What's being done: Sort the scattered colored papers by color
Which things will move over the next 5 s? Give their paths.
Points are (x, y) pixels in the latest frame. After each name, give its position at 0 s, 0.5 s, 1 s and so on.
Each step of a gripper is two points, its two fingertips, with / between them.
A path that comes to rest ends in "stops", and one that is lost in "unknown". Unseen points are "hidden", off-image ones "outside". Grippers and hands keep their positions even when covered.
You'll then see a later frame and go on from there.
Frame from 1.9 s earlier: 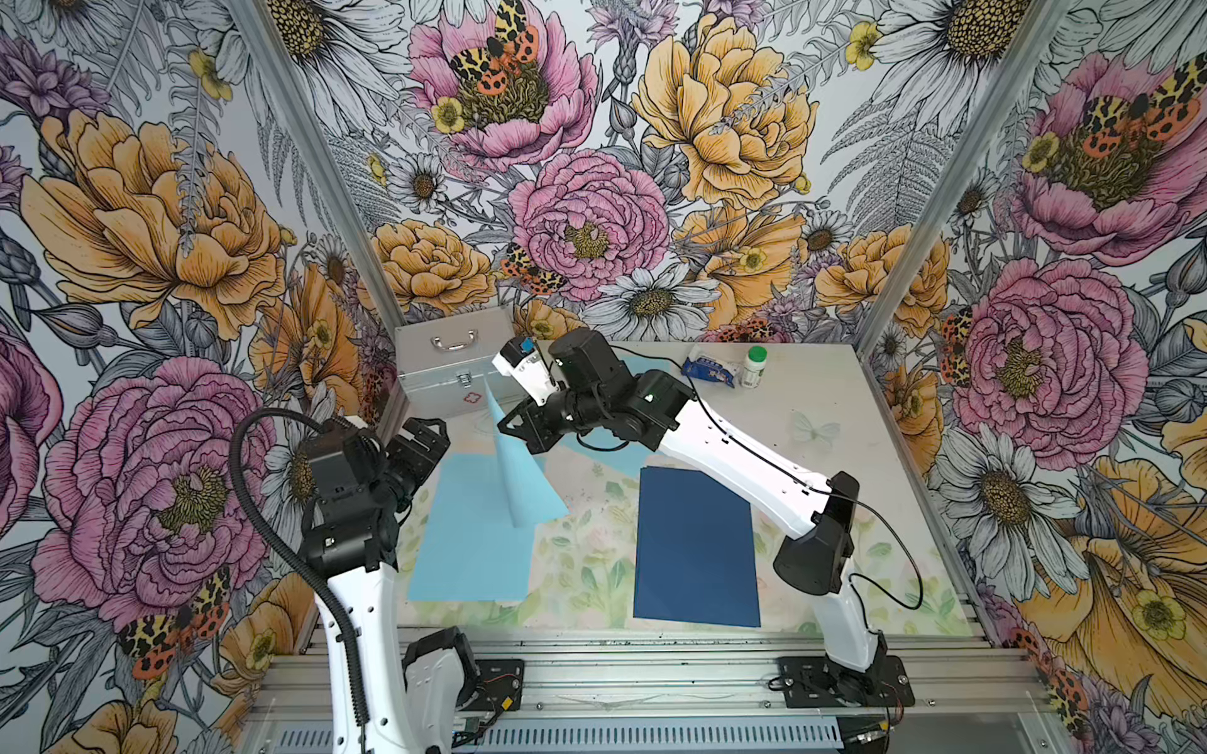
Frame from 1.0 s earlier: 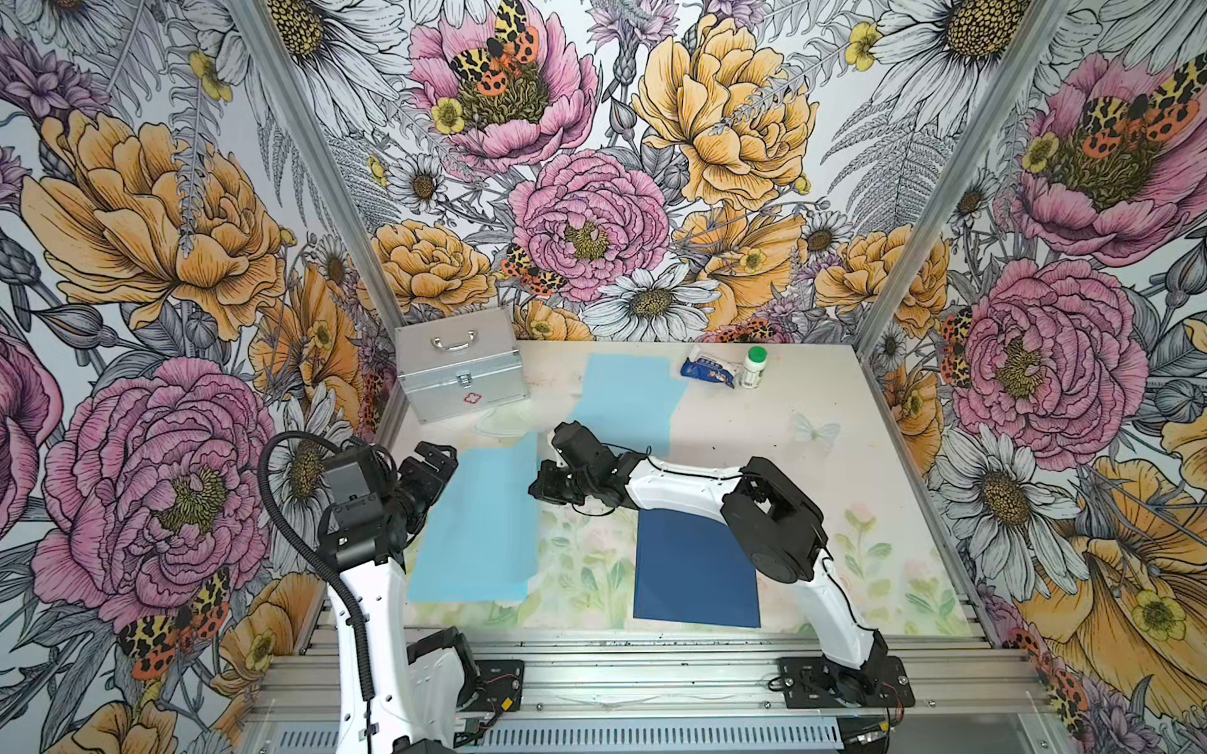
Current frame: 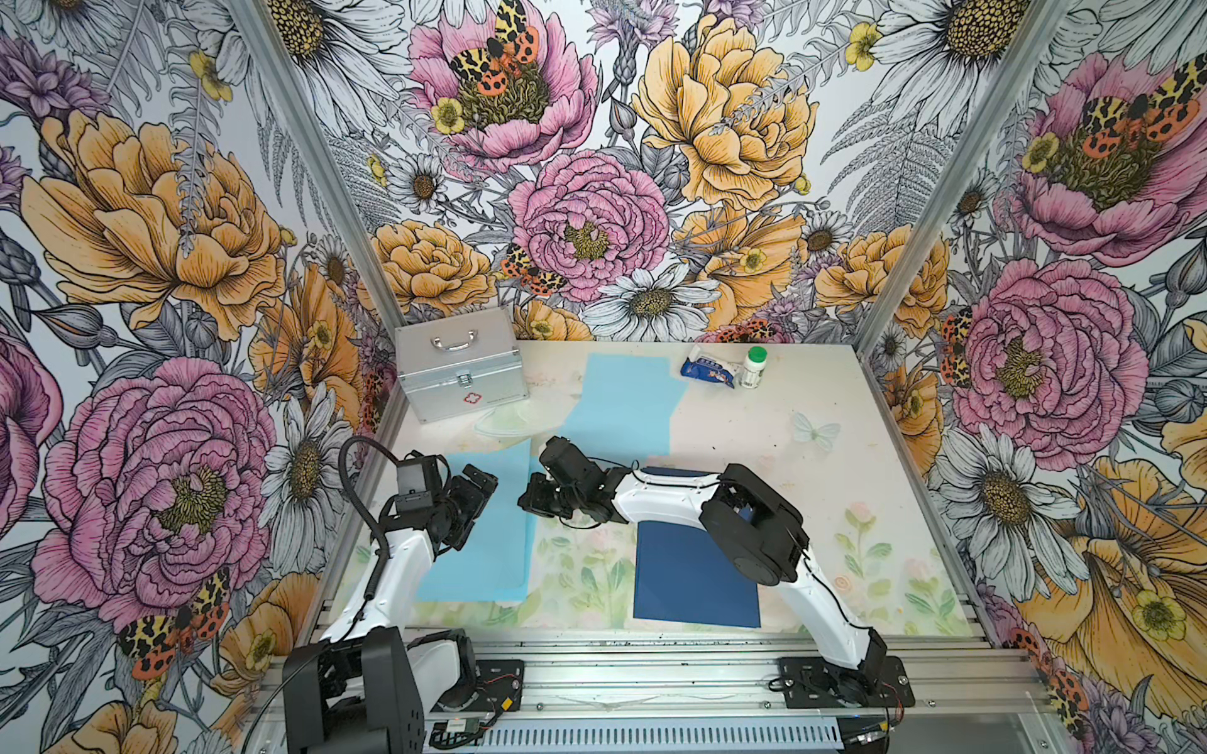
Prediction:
robot's left gripper: (473, 521)/(496, 479) (480, 517)/(503, 477) (481, 518)/(503, 478) (521, 419)/(551, 390) (577, 385)/(607, 366) (584, 387)/(610, 366) (593, 390)/(618, 367) (614, 395)/(639, 372) (615, 395)/(640, 372) (617, 397)/(641, 374) (591, 407)/(616, 381)
robot's right gripper: (520, 500)/(520, 500) (524, 506)/(524, 506) (522, 501)/(538, 506) (597, 424)/(629, 432) (658, 380)/(692, 393) (651, 380)/(680, 394) (645, 383)/(673, 400) (633, 382)/(658, 400) (635, 396)/(649, 406) (646, 403)/(649, 405) (661, 398)/(661, 398)

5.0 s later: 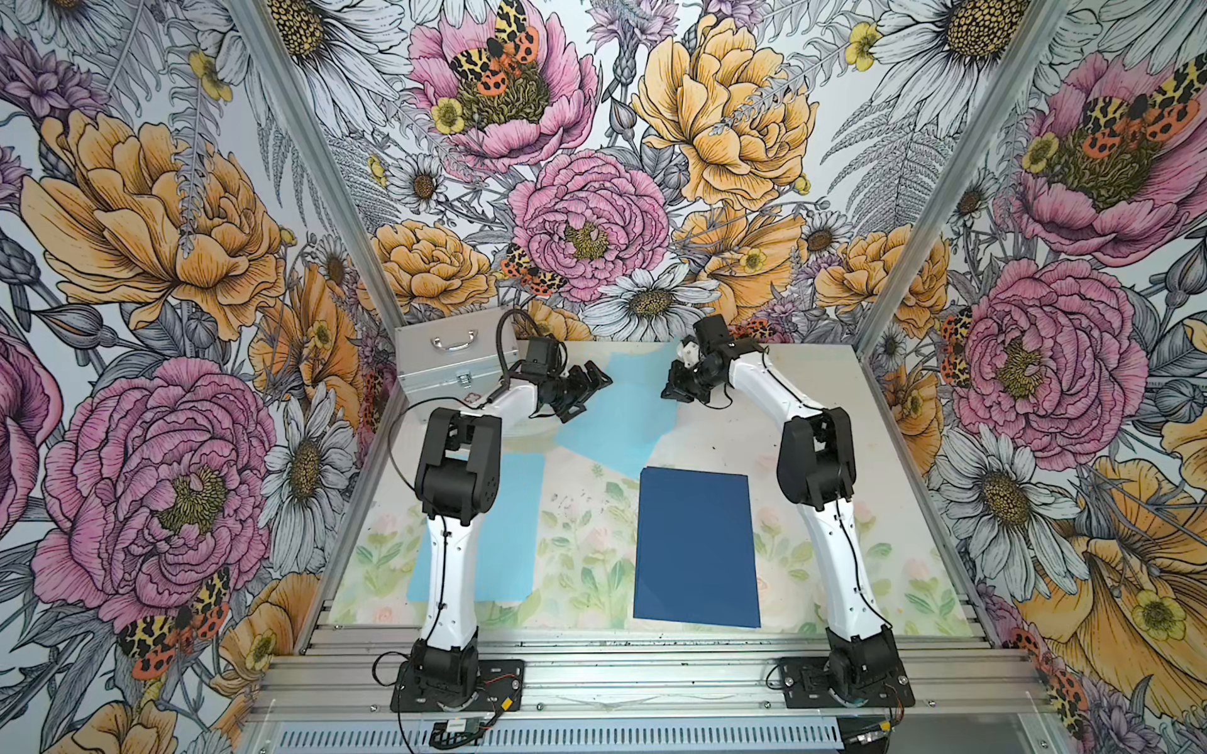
light blue paper sheet: (630, 398) (684, 389) (672, 385) (586, 411) (515, 447) (488, 478) (489, 507) (480, 515) (479, 521) stops
robot's left gripper: (587, 407)/(613, 382) (597, 427)/(621, 402) (560, 407)/(593, 384) (463, 454)/(492, 420) (430, 472)/(451, 432) (425, 482)/(445, 439) (452, 515)/(471, 472) (463, 517)/(483, 476) (475, 519)/(497, 479) stops
robot's right gripper: (663, 395)/(663, 395) (713, 384)/(713, 384) (697, 362)/(697, 362) (600, 431)/(601, 430) (522, 451)/(523, 451) (511, 480)/(512, 480) (511, 512)/(512, 512) (504, 520)/(504, 520) (510, 527)/(511, 527) stops

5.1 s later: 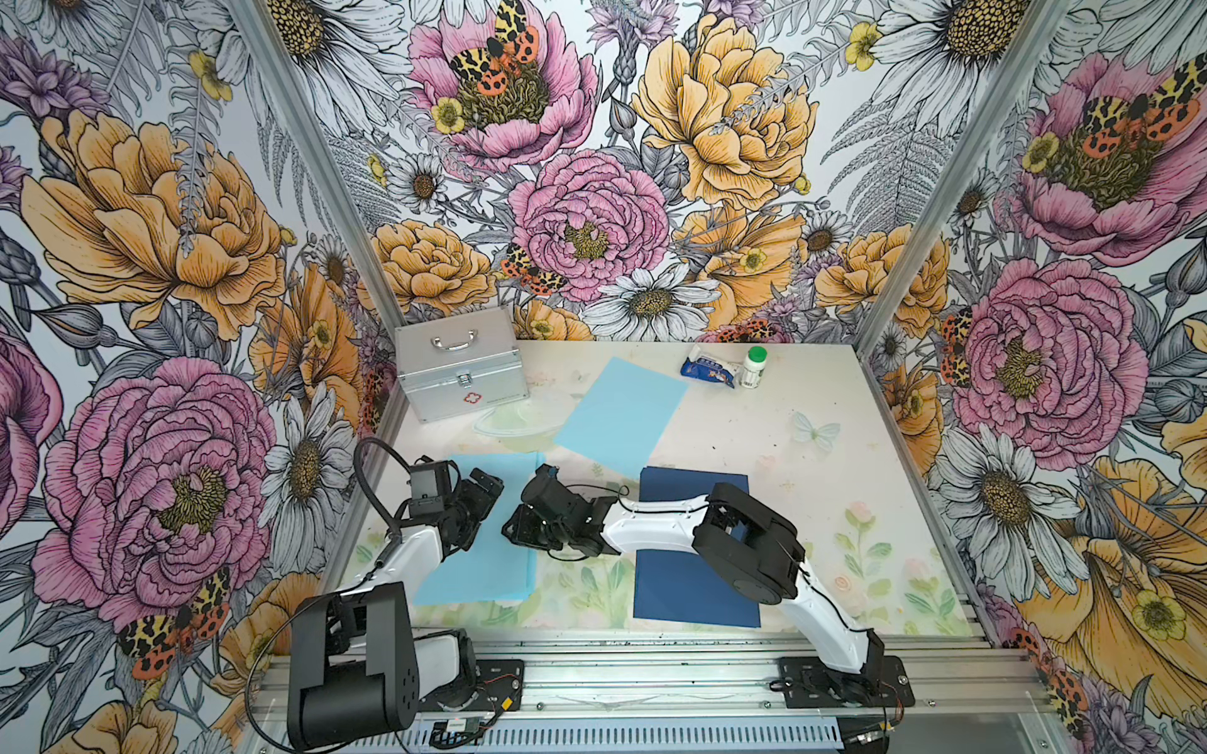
robot's left gripper: (479, 523)/(501, 483) (480, 520)/(502, 481) (507, 437)/(533, 404) (551, 405)/(580, 380) (564, 413)/(593, 391) (569, 416)/(597, 393) (578, 414)/(605, 390) (591, 413)/(618, 390) (588, 420)/(617, 399) (561, 425)/(595, 406) (550, 434)/(585, 415)
robot's right gripper: (504, 529)/(517, 532) (518, 509)/(546, 513) (618, 431)/(659, 441) (660, 383)/(698, 391) (663, 371)/(698, 382) (656, 372)/(686, 386) (639, 374)/(666, 389) (632, 384)/(659, 398) (650, 404)/(680, 418) (665, 388)/(697, 402) (656, 364)/(684, 382)

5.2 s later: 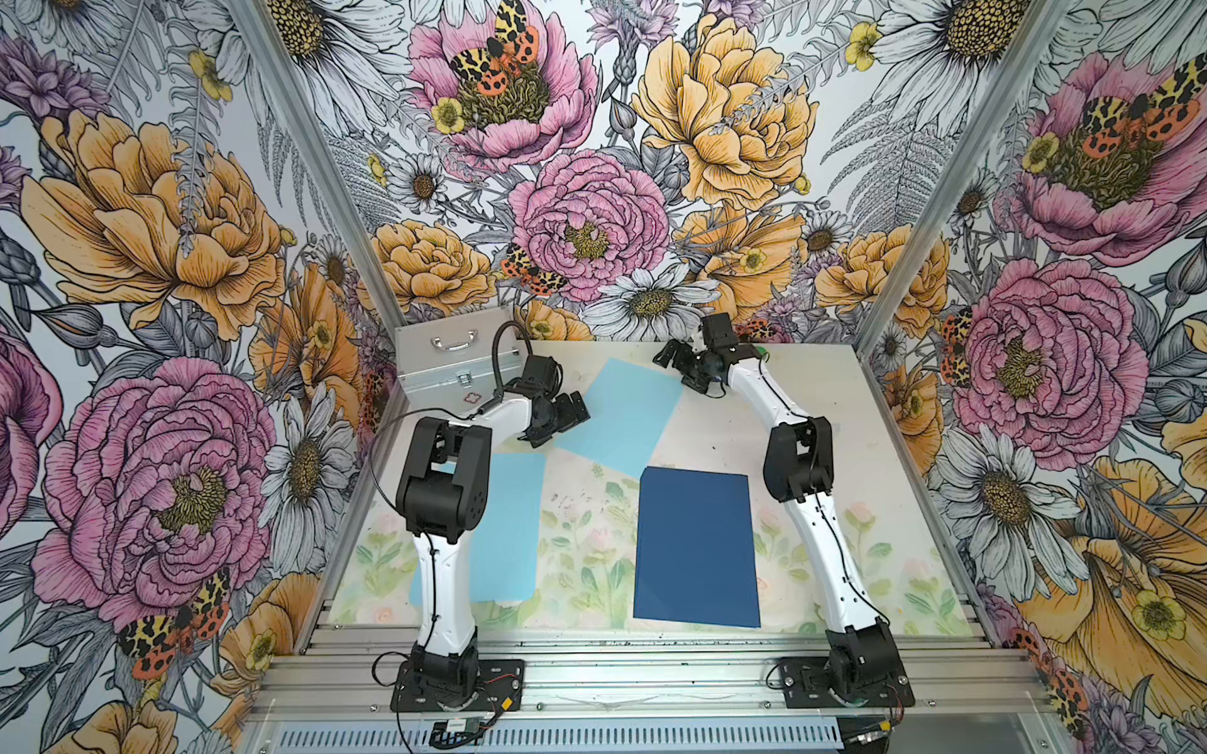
robot's left gripper: (552, 435)/(587, 415) (573, 430)/(606, 410) (580, 428)/(612, 407) (562, 411)/(599, 397) (559, 422)/(597, 409) (570, 421)/(609, 411) (572, 421)/(611, 411) (597, 420)/(632, 406) (628, 434)/(662, 421) (615, 451)/(652, 437) (571, 446)/(608, 429)
robot's right gripper: (654, 361)/(680, 380) (647, 365)/(671, 383) (644, 378)/(670, 395) (653, 394)/(684, 409) (657, 400)/(688, 414) (643, 397)/(674, 412) (635, 392)/(664, 411) (623, 389)/(649, 411) (620, 386)/(639, 411) (621, 388)/(639, 413) (663, 349)/(693, 365)

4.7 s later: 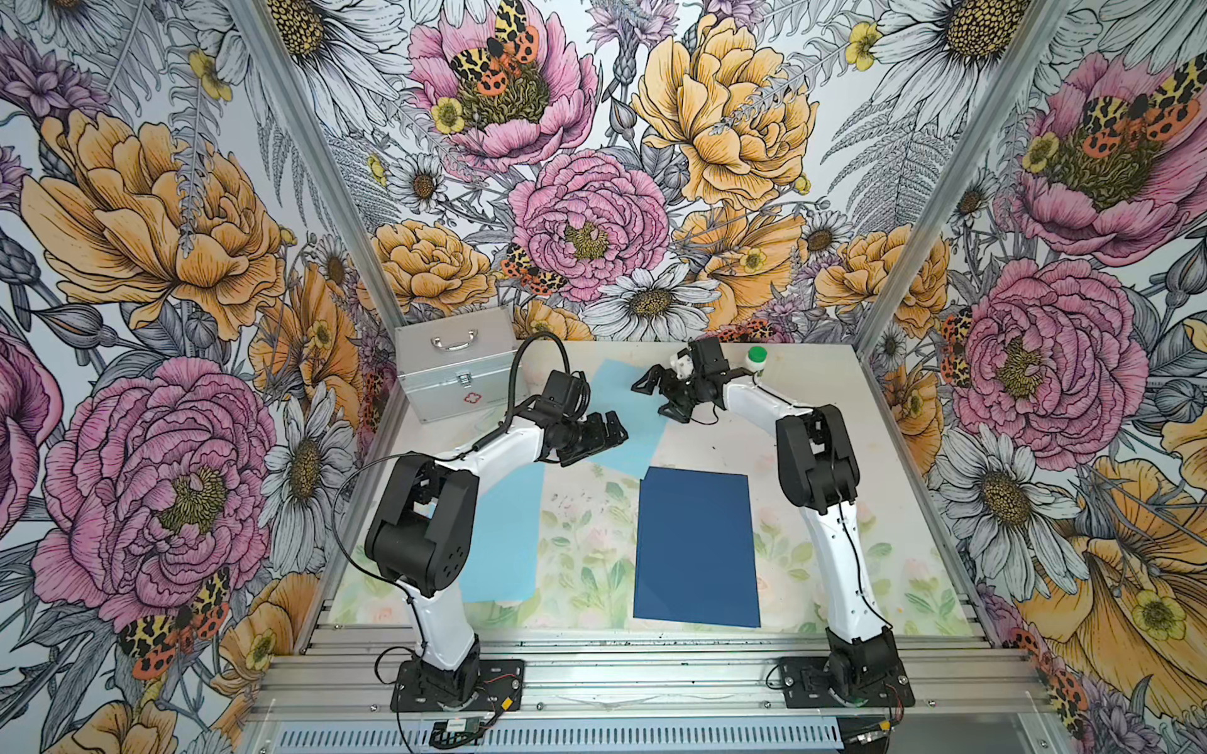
light blue paper sheet: (624, 417) (624, 417) (623, 417) (618, 421) (613, 425) (614, 431) (614, 436) (615, 438) (621, 432) (615, 413) (605, 377)
robot's left gripper: (590, 452)/(628, 437) (558, 450)/(595, 431) (550, 452)/(586, 432) (552, 451)/(585, 429) (558, 443)/(589, 421) (570, 441)/(594, 423) (566, 450)/(585, 436) (560, 455)/(572, 446) (573, 432)/(574, 431) (586, 393)/(587, 393) (600, 362)/(601, 362)
robot's right gripper: (635, 387)/(659, 409) (672, 362)/(701, 379) (664, 366)/(693, 384) (657, 356)/(680, 375) (652, 368)/(674, 385) (653, 382)/(674, 396) (655, 384)/(677, 399) (656, 386)/(678, 401) (674, 399)/(701, 415) (677, 416)/(702, 440) (639, 396)/(642, 428)

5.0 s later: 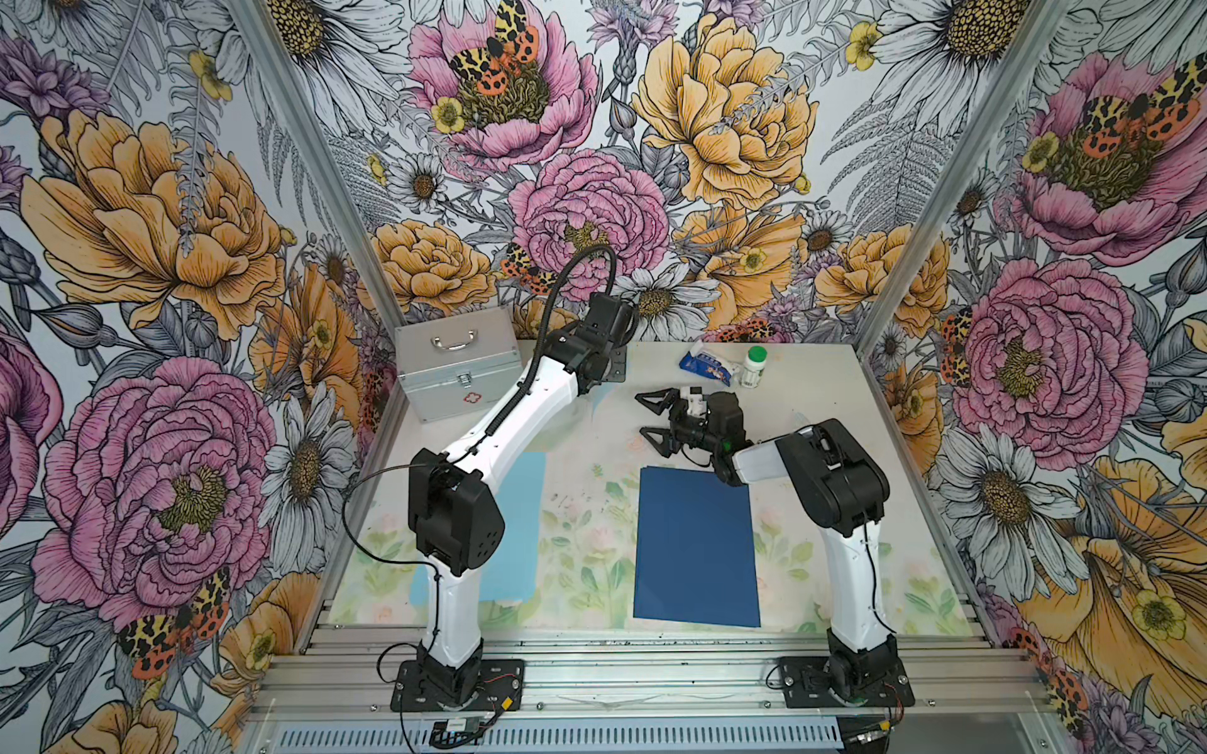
light blue paper sheet: (605, 377) (616, 365) (625, 368) (621, 380) (606, 385) (606, 388) (615, 393) (615, 399) (607, 402) (608, 397) (609, 392)
robot's left gripper: (600, 362)/(601, 362) (623, 341)/(624, 341) (629, 338)/(630, 338) (617, 347)/(618, 347) (600, 353)/(601, 352) (612, 344)/(613, 344) (619, 357)/(620, 357) (604, 364)/(605, 364) (590, 374)/(591, 374) (549, 387)/(588, 377) (450, 430)/(496, 403)
robot's right gripper: (639, 396)/(642, 428) (642, 360)/(632, 391) (646, 358)/(631, 388) (654, 361)/(640, 383) (655, 371)/(645, 388) (632, 381)/(620, 405) (643, 385)/(636, 398) (649, 385)/(643, 397) (649, 391)/(647, 396) (646, 392)/(646, 392) (618, 364)/(618, 364)

